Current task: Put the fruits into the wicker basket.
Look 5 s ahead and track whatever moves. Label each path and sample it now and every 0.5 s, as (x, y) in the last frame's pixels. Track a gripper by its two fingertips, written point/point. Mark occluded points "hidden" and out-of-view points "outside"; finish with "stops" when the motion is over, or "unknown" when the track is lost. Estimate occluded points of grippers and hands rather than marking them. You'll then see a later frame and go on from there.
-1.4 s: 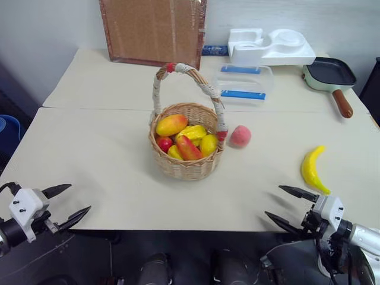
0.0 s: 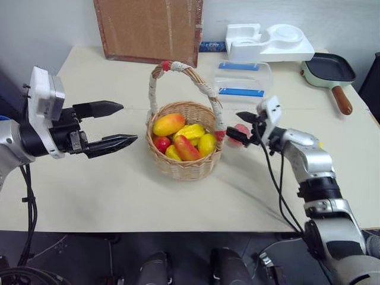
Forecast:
pink peach: (240, 136) (240, 139) (240, 142) (237, 129) (233, 105) (207, 114) (192, 124) (197, 122) stops
yellow banana: (312, 169) hidden hidden hidden (305, 166) (307, 166) (313, 168) (311, 167) (313, 169) (316, 170) (256, 162)
wicker basket: (185, 131) (184, 130) (182, 132) (179, 132) (176, 132) (179, 132) (185, 133) stops
left gripper: (123, 107)/(138, 137) (122, 110)/(135, 139) (120, 112)/(133, 140) (121, 116)/(133, 144) (123, 120)/(133, 149) (123, 124)/(133, 151) (129, 125)/(139, 153) (150, 134)/(155, 164) (159, 138)/(163, 170) (164, 140)/(168, 173) (147, 141)/(153, 171)
right gripper: (236, 113)/(224, 130) (234, 119)/(223, 134) (236, 125)/(224, 139) (236, 114)/(222, 129) (231, 91)/(218, 109) (230, 78)/(219, 97) (279, 97)/(261, 116) (356, 176)/(324, 185) (331, 166)/(311, 176) (311, 160)/(301, 169) (261, 160)/(254, 174)

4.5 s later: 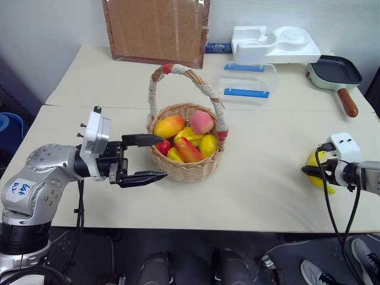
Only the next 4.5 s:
pink peach: (201, 122) (198, 122) (196, 122) (196, 122) (196, 122) (196, 122) (246, 116) (308, 107) (315, 118) (315, 122)
yellow banana: (316, 170) (256, 162) (195, 154) (172, 143) (175, 143) (176, 142) (219, 129) (273, 111) (283, 118) (283, 119)
wicker basket: (187, 133) (185, 133) (182, 133) (182, 133) (182, 133) (182, 133) (230, 121) (290, 106) (298, 115) (297, 118)
left gripper: (164, 140)/(168, 173) (147, 141)/(153, 171) (130, 142)/(139, 169) (129, 142)/(139, 168) (130, 140)/(139, 168) (137, 137)/(145, 166) (145, 135)/(152, 164) (153, 133)/(159, 161) (154, 134)/(159, 161) (132, 165)/(139, 190)
right gripper: (311, 160)/(301, 169) (261, 160)/(254, 174) (211, 160)/(207, 179) (178, 132)/(170, 154) (221, 141)/(218, 170) (212, 122)/(213, 146) (254, 110)/(252, 124) (312, 102)/(308, 106) (323, 118)/(307, 126) (325, 149)/(307, 171)

